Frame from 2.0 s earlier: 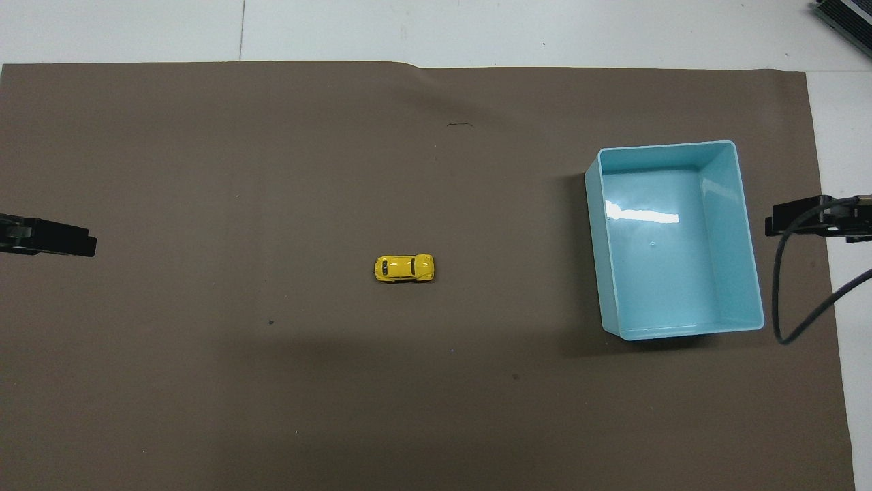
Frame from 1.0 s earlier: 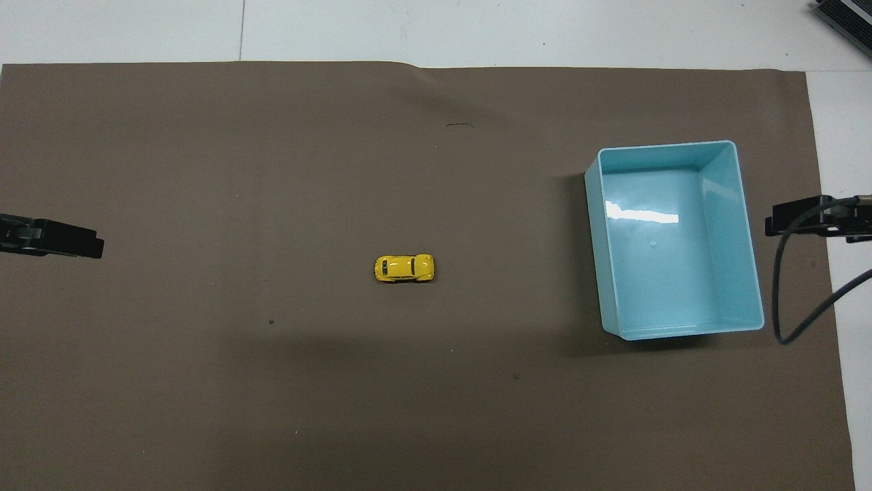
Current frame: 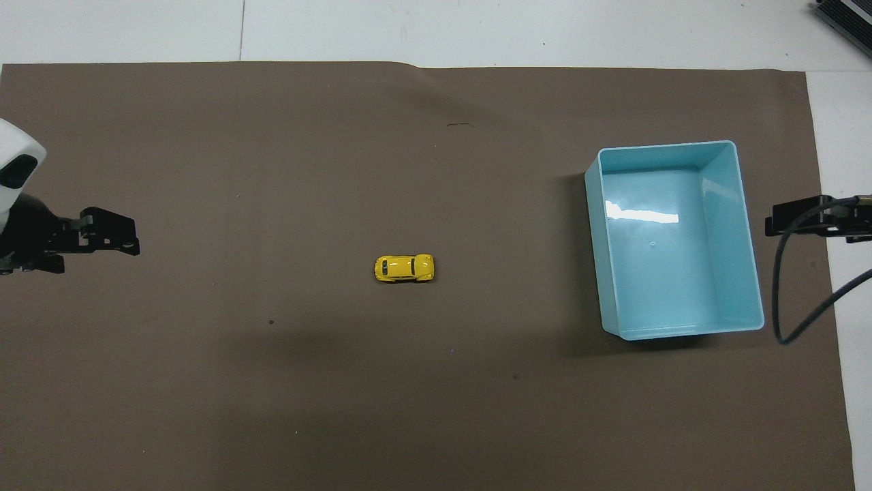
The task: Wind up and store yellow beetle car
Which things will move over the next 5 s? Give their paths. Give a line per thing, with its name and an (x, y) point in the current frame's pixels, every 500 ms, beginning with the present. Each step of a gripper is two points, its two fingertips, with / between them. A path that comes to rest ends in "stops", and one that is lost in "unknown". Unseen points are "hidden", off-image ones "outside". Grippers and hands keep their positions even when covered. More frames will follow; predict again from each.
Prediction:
yellow beetle toy car: (405, 269) (405, 269) (405, 269) (405, 269) (405, 269) (405, 269) (405, 269) hidden hidden (388, 264) (343, 258)
robot's left gripper: (128, 246)/(55, 262) (175, 229)/(121, 276) (219, 212)/(192, 274) (298, 214)/(287, 275) (370, 234)/(365, 289) (394, 239)/(395, 289) (403, 239)/(405, 287) (403, 253)/(404, 276) (403, 255)/(404, 274) (385, 253)/(387, 271) (339, 245)/(340, 264)

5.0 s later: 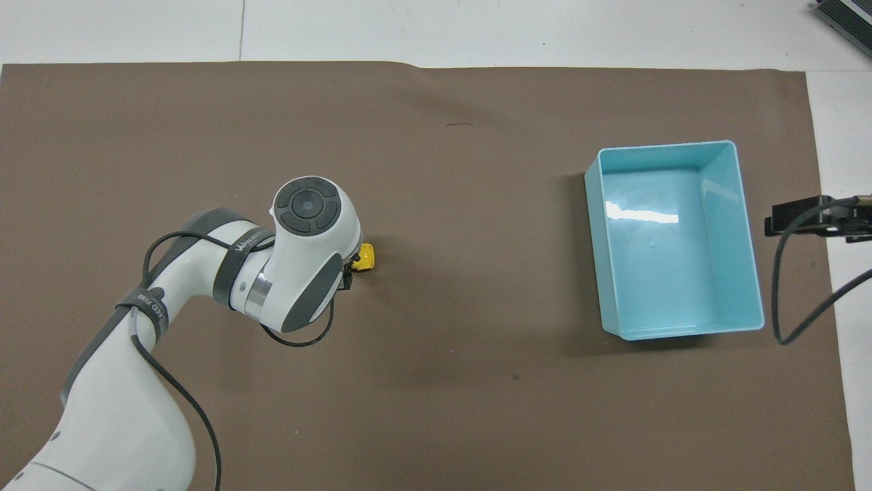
yellow beetle toy car: (345, 258) (325, 256) (367, 255) (522, 242) (562, 235) stops
robot's left gripper: (343, 246)/(344, 265) (322, 239)/(323, 265) (301, 208)/(303, 260) (300, 209)/(301, 260) (293, 190)/(291, 243) (263, 159)/(251, 217) (250, 155)/(217, 208) (225, 166)/(172, 200) (181, 178)/(119, 195) (148, 200)/(81, 200) (117, 219)/(41, 218)
robot's right gripper: (848, 233)/(772, 227) (848, 233)/(772, 227) (848, 233)/(772, 227) (848, 233)/(772, 227) (848, 235)/(772, 229) (845, 242)/(769, 237) (830, 243)/(754, 240) (796, 241)/(723, 246) (758, 239)/(688, 257) (738, 232)/(677, 270) (711, 222)/(674, 287)

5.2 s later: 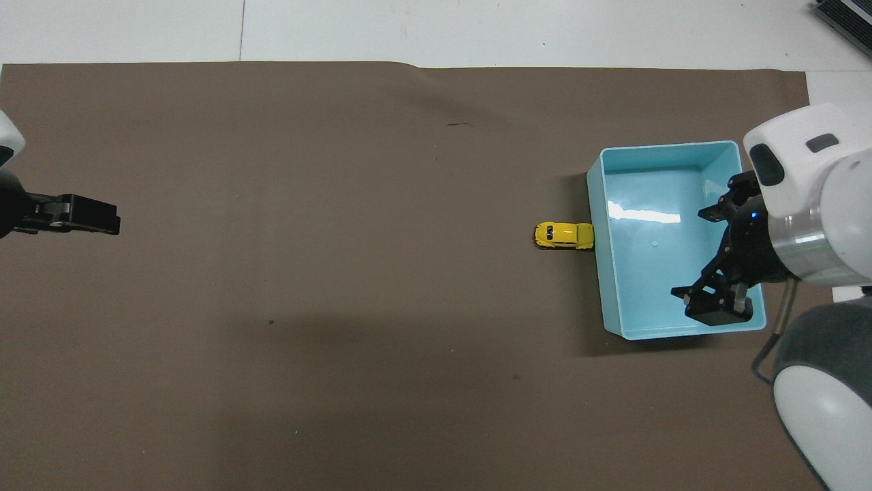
robot's left gripper: (109, 224)/(31, 223) (86, 240)/(1, 240) (78, 249)/outside (86, 250)/outside (89, 252)/(5, 251) (90, 264)/(6, 263) stops
robot's right gripper: (706, 219)/(682, 290) (692, 205)/(691, 282) (656, 201)/(665, 275) (630, 205)/(640, 273) (616, 211)/(626, 274) (601, 212)/(609, 270) (597, 212)/(604, 266) (584, 208)/(591, 259) (573, 209)/(579, 257) (569, 210)/(575, 257) (560, 211)/(566, 257)

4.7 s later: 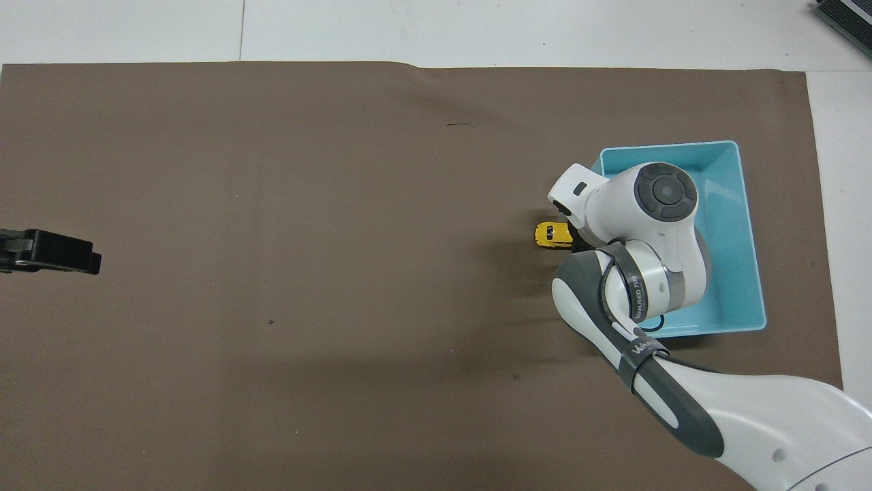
yellow beetle toy car: (564, 236) (563, 236) (559, 236) (554, 235) (558, 229) (565, 221) (579, 222) (624, 221) (671, 227) (690, 240) (692, 241)
robot's right gripper: (566, 211)/(572, 257) (560, 214)/(565, 256) (561, 224)/(564, 246) (549, 222)/(552, 244) (553, 216)/(557, 239) (562, 208)/(564, 233) (575, 209)/(577, 235) (620, 209)/(624, 235) (666, 214)/(672, 239) (685, 230)/(690, 255) (688, 228)/(694, 253)

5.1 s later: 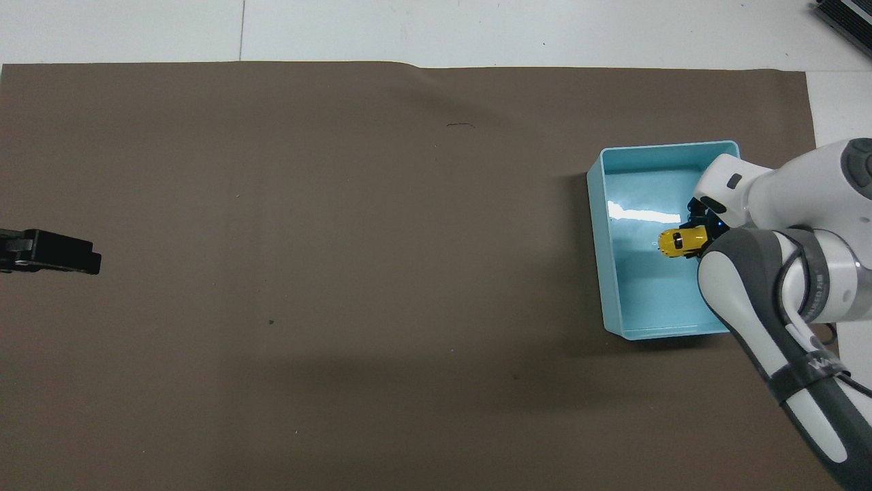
yellow beetle toy car: (692, 240) (683, 244) (672, 250) (664, 254) stops
robot's right gripper: (686, 228)/(692, 253) (677, 232)/(682, 256) (666, 238)/(671, 261) (658, 243)/(663, 265) (658, 244)/(663, 266) (658, 235)/(667, 275) (659, 231)/(669, 276) (667, 221)/(677, 268) (679, 214)/(691, 263) (698, 208)/(711, 262) (725, 202)/(737, 260)

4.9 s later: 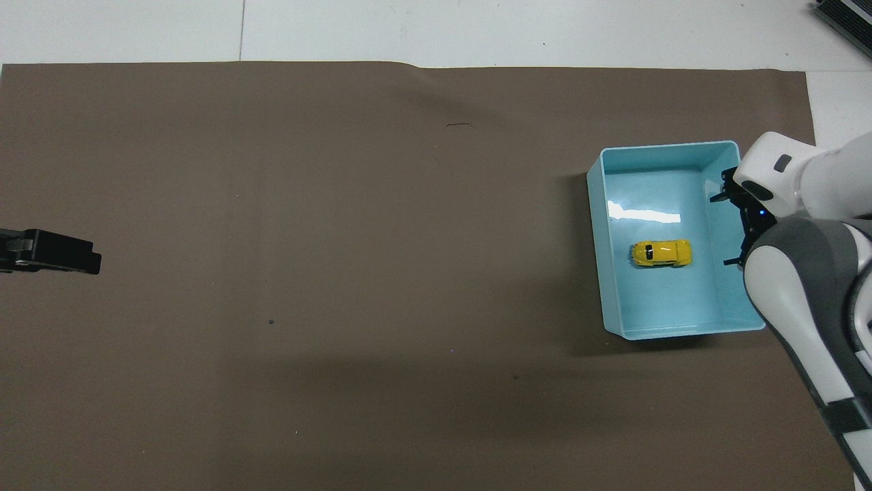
robot's right gripper: (717, 201)/(730, 258) (733, 197)/(743, 258) (710, 195)/(716, 257) (721, 183)/(725, 248) (761, 184)/(749, 252) (793, 200)/(763, 263) (812, 211)/(761, 261) (833, 223)/(760, 245) (839, 233)/(761, 234) stops

